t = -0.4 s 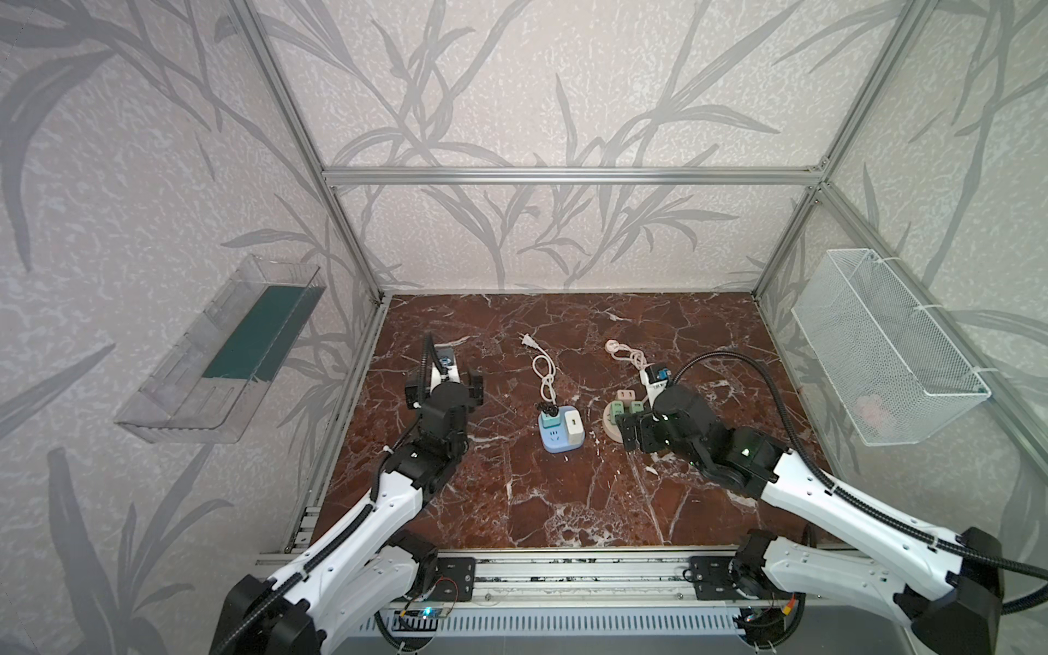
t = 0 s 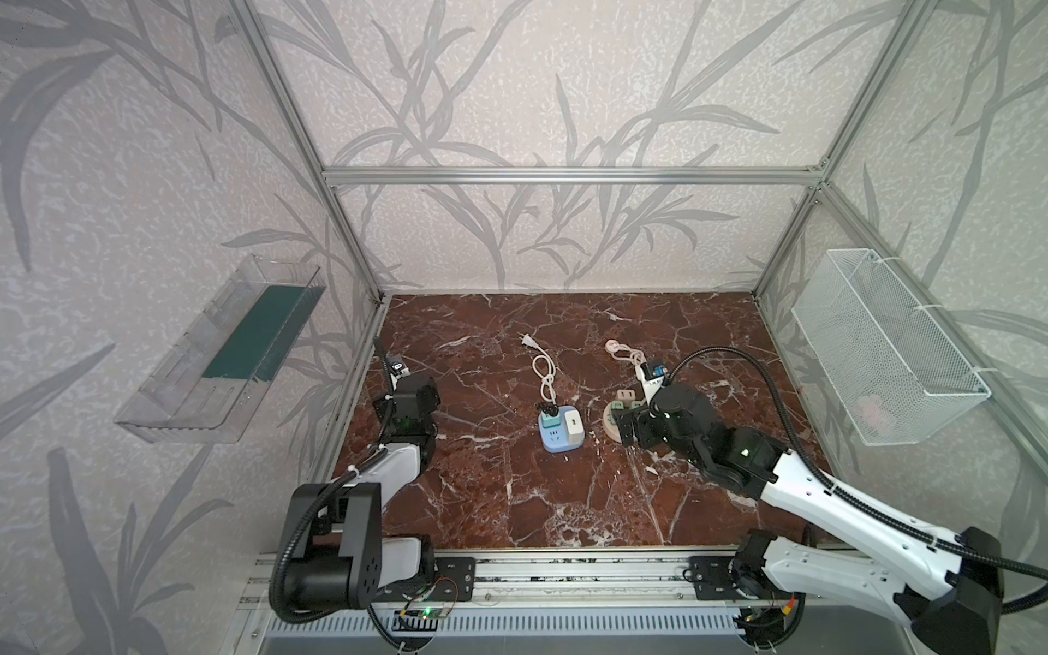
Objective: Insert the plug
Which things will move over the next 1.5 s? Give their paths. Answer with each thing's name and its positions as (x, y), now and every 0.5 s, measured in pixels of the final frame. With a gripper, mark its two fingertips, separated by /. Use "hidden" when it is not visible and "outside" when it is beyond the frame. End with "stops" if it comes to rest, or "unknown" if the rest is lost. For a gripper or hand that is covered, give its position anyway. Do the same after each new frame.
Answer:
robot's left gripper: (382, 392)/(418, 379) (403, 397)/(442, 388) (402, 389)/(442, 379) (402, 388)/(442, 379)
robot's right gripper: (613, 412)/(655, 396) (632, 396)/(676, 381) (668, 374)/(710, 367) (680, 393)/(721, 392)

